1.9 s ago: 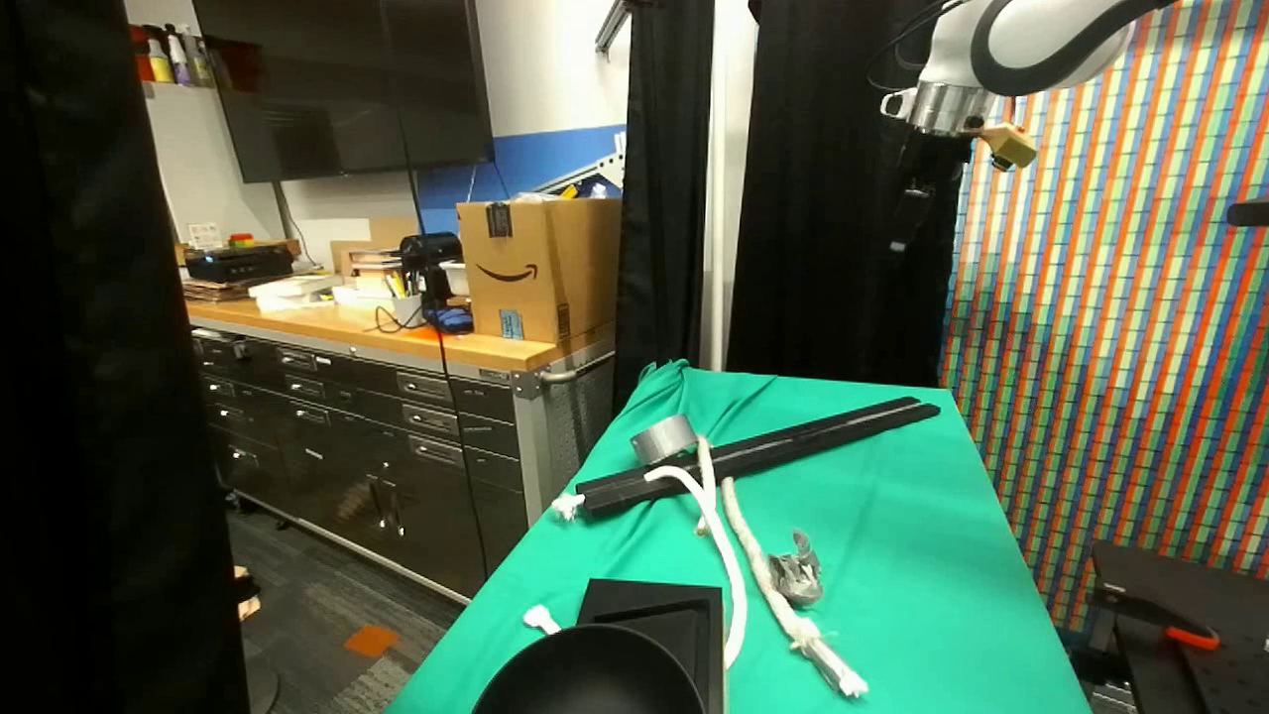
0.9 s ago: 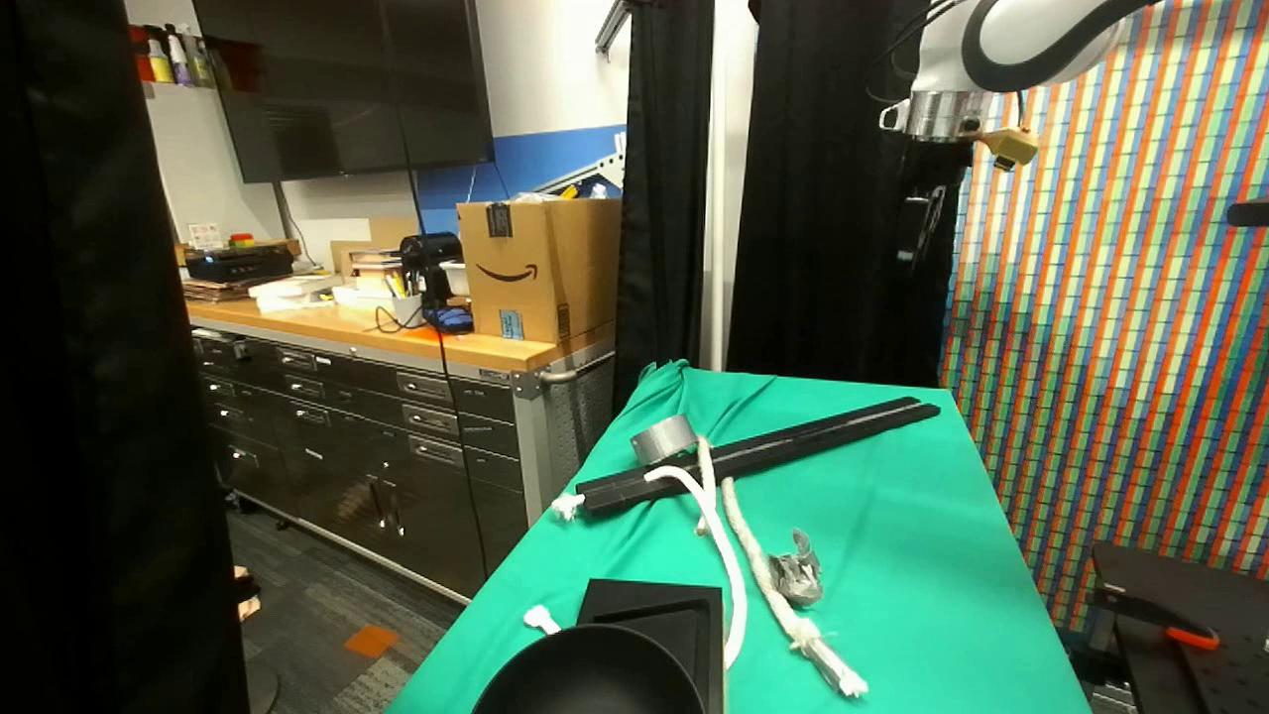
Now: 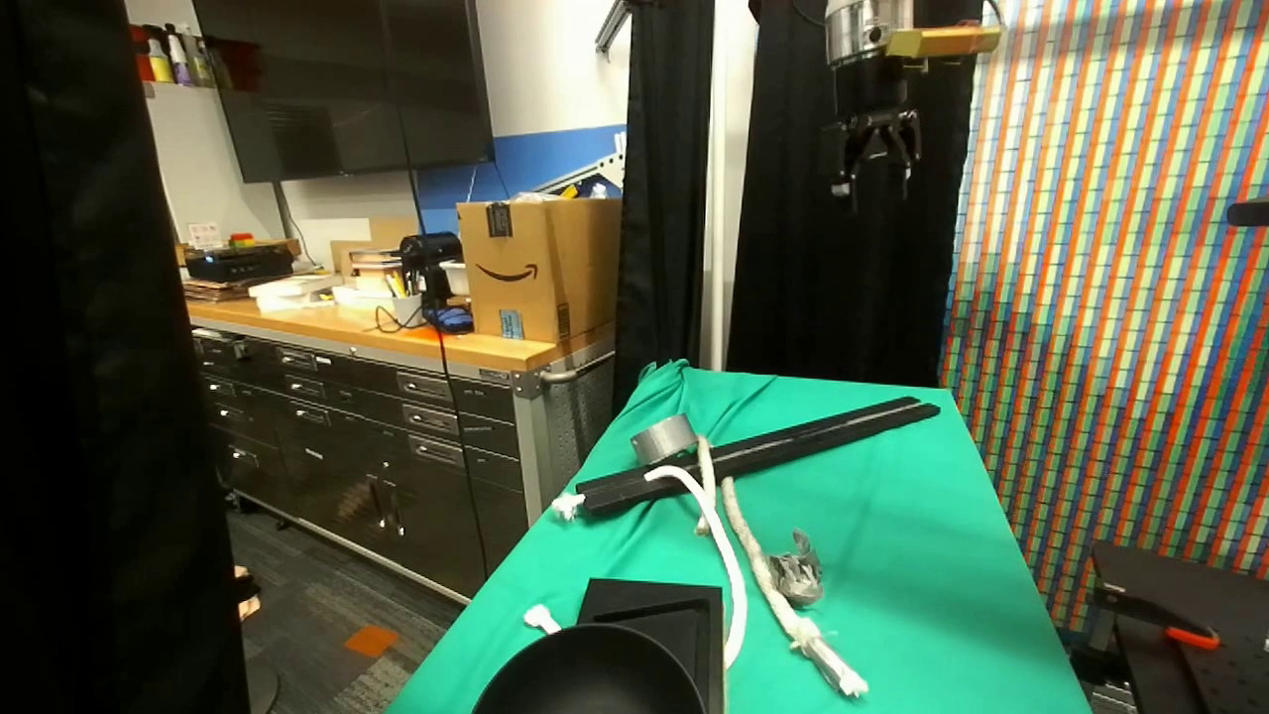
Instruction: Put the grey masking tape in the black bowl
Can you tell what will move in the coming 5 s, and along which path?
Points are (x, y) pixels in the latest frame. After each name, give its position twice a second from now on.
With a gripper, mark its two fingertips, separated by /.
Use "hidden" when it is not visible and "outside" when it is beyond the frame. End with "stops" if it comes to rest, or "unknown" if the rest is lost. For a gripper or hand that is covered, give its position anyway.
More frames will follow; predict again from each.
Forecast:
gripper: (897, 201)/(851, 215) (857, 199)/(798, 212) (819, 233)/(753, 246) (783, 263)/(716, 279) (751, 281)/(687, 293) (731, 298)/(671, 304) (719, 348)/(662, 354) (718, 373)/(666, 378) (724, 386)/(678, 391) (716, 407)/(674, 409) (712, 425)/(671, 427)

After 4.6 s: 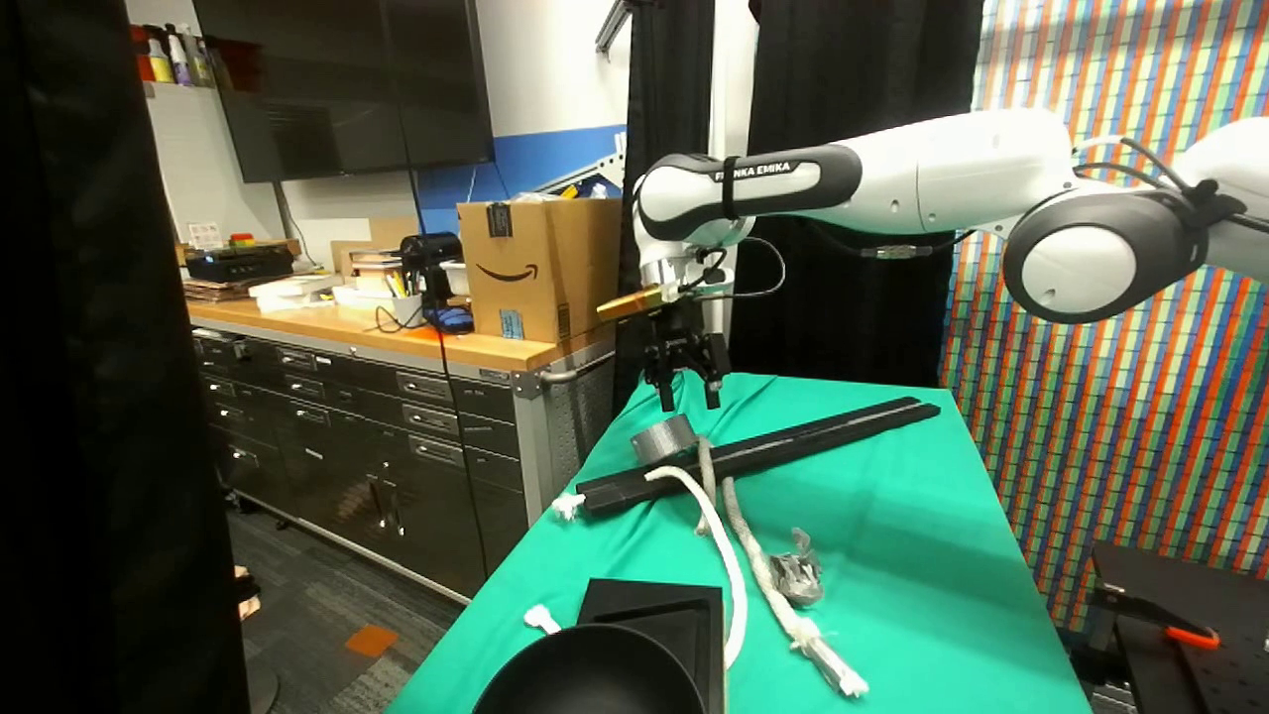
grey tape roll: (664, 442) (666, 446) (666, 446) (668, 446) (671, 439) (677, 373) (672, 320) (655, 305) (643, 309) (629, 289) (603, 282)
gripper: (715, 410)/(673, 412) (712, 429)/(671, 431) (714, 442)/(675, 444) (705, 450)/(686, 451) (699, 449)/(693, 449) (704, 392)/(696, 392) (719, 306)/(709, 308) (698, 295)/(688, 298) (684, 295)/(675, 300) (665, 273)/(656, 277) (639, 265)/(630, 269)

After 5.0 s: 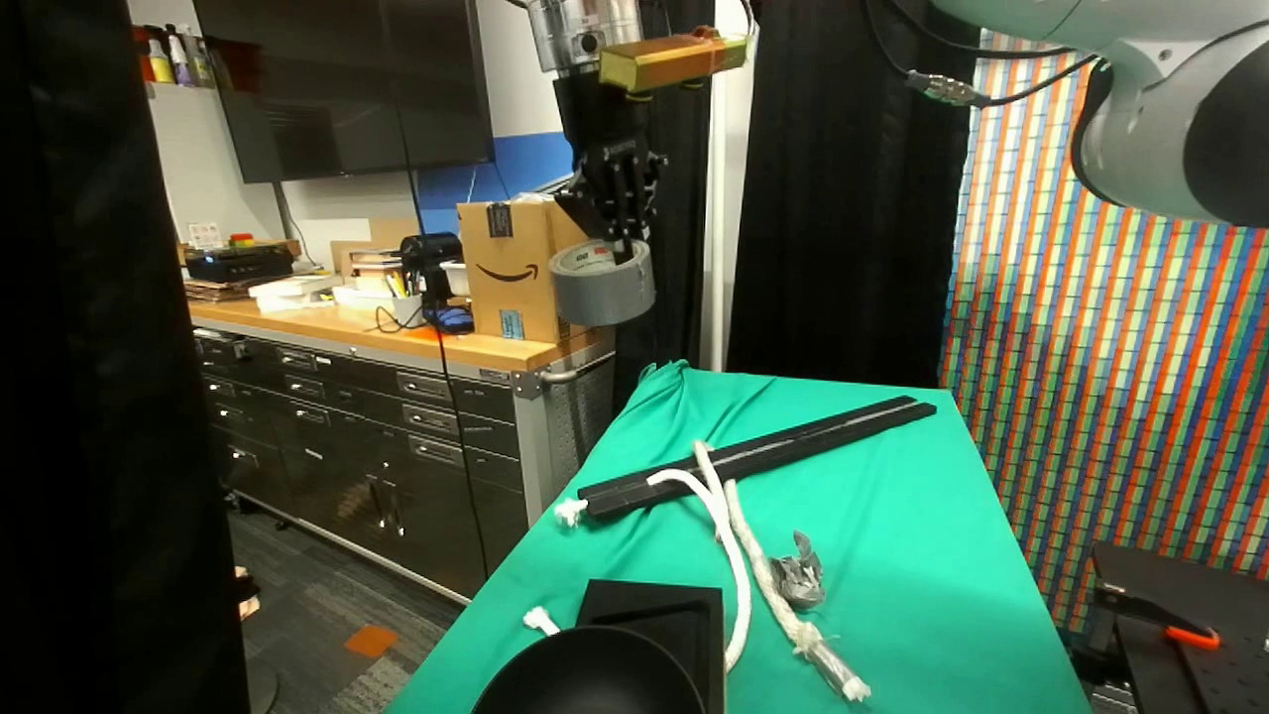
grey tape roll: (603, 282) (553, 338) (502, 394) (466, 451) (485, 512) (507, 555) (532, 571) (557, 581) (583, 591) (604, 642) (626, 694)
gripper: (639, 265)/(630, 269) (610, 291)/(601, 297) (562, 362)/(549, 369) (537, 416)/(521, 423) (554, 477)/(539, 485) (570, 522)/(557, 531) (574, 530)/(560, 539) (615, 534)/(603, 545) (634, 542)/(623, 553) (652, 553)/(631, 574) (664, 544)/(620, 590)

